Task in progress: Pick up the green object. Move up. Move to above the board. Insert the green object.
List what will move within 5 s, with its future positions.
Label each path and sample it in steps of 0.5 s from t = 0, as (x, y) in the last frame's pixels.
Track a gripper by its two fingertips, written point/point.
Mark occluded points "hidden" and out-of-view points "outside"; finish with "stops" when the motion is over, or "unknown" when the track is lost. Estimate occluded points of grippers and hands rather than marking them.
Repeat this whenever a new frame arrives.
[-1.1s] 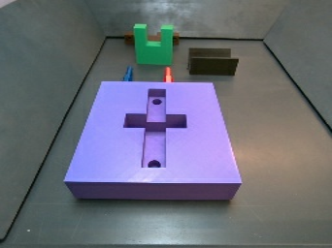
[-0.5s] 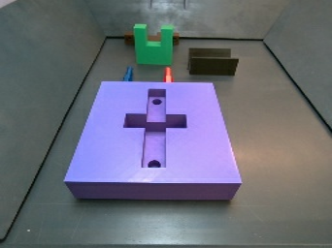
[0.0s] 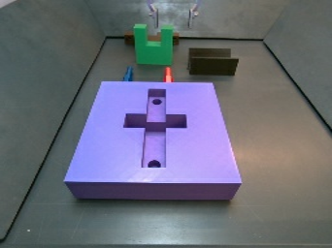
green U-shaped block: (154, 46) (155, 46) (159, 46) (158, 46) (156, 47) (154, 38) (153, 17) (152, 0) hidden hidden (140, 0)
gripper: (189, 26)/(157, 26) (187, 39)/(157, 39) (179, 40)/(165, 40) (178, 40)/(165, 40) (176, 41)/(163, 41) (173, 39)/(160, 39) (176, 10)/(160, 10) outside outside outside outside

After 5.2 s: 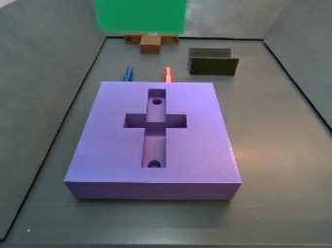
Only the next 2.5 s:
green U-shaped block: (140, 0) (157, 31) (159, 70) (156, 88) (155, 98) (154, 108)
gripper: outside (208, 24)/(177, 22) (198, 65)/(171, 64) (197, 86)/(171, 86) (188, 96)/(163, 96) (187, 104)/(164, 104)

